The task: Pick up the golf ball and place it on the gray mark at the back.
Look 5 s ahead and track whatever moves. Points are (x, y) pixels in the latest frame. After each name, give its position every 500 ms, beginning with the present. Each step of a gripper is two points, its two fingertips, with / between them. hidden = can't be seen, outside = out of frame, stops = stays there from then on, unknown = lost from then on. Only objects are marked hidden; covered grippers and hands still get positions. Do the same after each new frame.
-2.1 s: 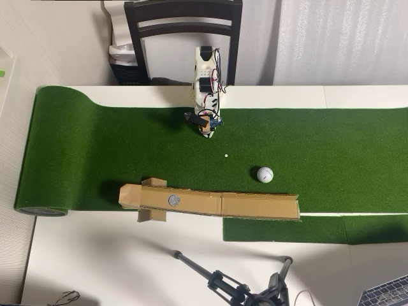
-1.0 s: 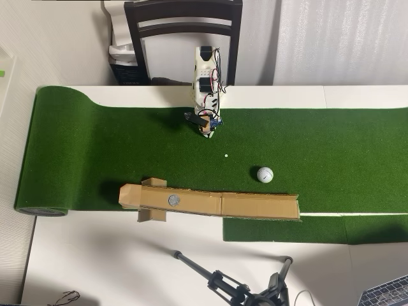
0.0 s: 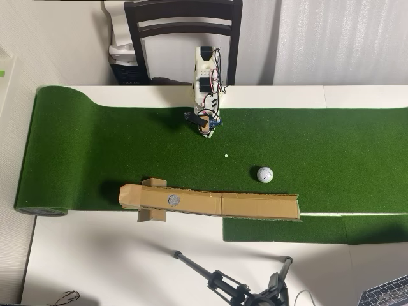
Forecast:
gripper: (208, 138)/(208, 138) (208, 138)/(208, 138) (209, 141)/(194, 140) (216, 136)/(189, 139) (235, 140)/(209, 149) (254, 140)/(228, 150) (265, 153)/(239, 163) (273, 159)/(245, 169) (280, 160)/(253, 172) (277, 163)/(252, 174) (280, 166)/(254, 176)

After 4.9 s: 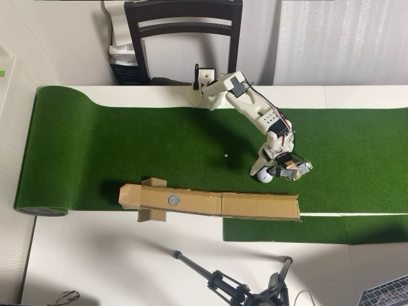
gripper: (278, 163)/(252, 174) (283, 170)/(257, 180) (277, 172)/(251, 182) (277, 172)/(252, 181) (274, 172)/(249, 181) (275, 173)/(252, 181) (273, 175)/(257, 180) (274, 180)/(258, 184) (274, 180)/(265, 183) (275, 180)/(257, 184) (277, 178)/(258, 183)

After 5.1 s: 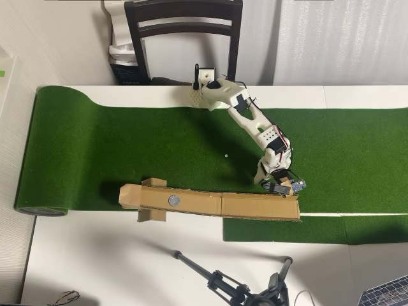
white golf ball: (265, 174) (265, 174) (265, 174) (266, 173) (266, 173) (266, 174) (254, 182) (232, 191) (208, 194) (191, 189) (185, 189)
gripper: (276, 178)/(258, 183) (275, 177)/(256, 183) (274, 175)/(251, 182) (274, 171)/(253, 178) (274, 171)/(261, 176) (277, 172)/(263, 177) (265, 182)/(250, 185) (242, 197)/(226, 203) (213, 197)/(198, 202) (198, 192)/(183, 196) (193, 190)/(177, 194)

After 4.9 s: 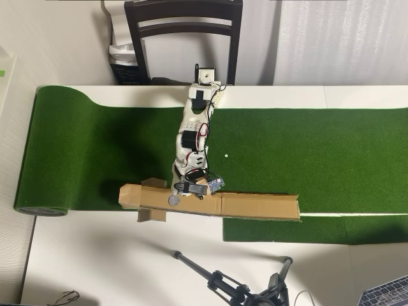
white golf ball: (185, 189) (185, 192) (184, 195) (184, 198) (185, 200) (188, 202) (214, 206) (280, 210) (352, 213) (388, 212) (393, 212)
gripper: (193, 190)/(178, 195) (194, 190)/(178, 195) (194, 194)/(179, 199) (193, 199)/(178, 204) (193, 200)/(179, 204) (193, 199)/(175, 206) (195, 198)/(171, 206) (203, 193)/(177, 200) (203, 164)/(165, 167) (199, 97)/(160, 89) (202, 100)/(169, 92)

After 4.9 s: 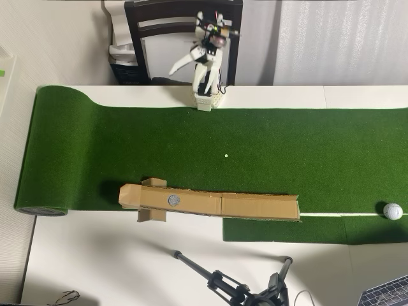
gripper: (203, 94)/(168, 87) (212, 129)/(182, 129) (218, 142)/(190, 147) (214, 140)/(185, 142) (213, 138)/(189, 140) (214, 137)/(194, 138) (213, 137)/(211, 137) (213, 137)/(213, 137) (209, 137)/(209, 137) stops

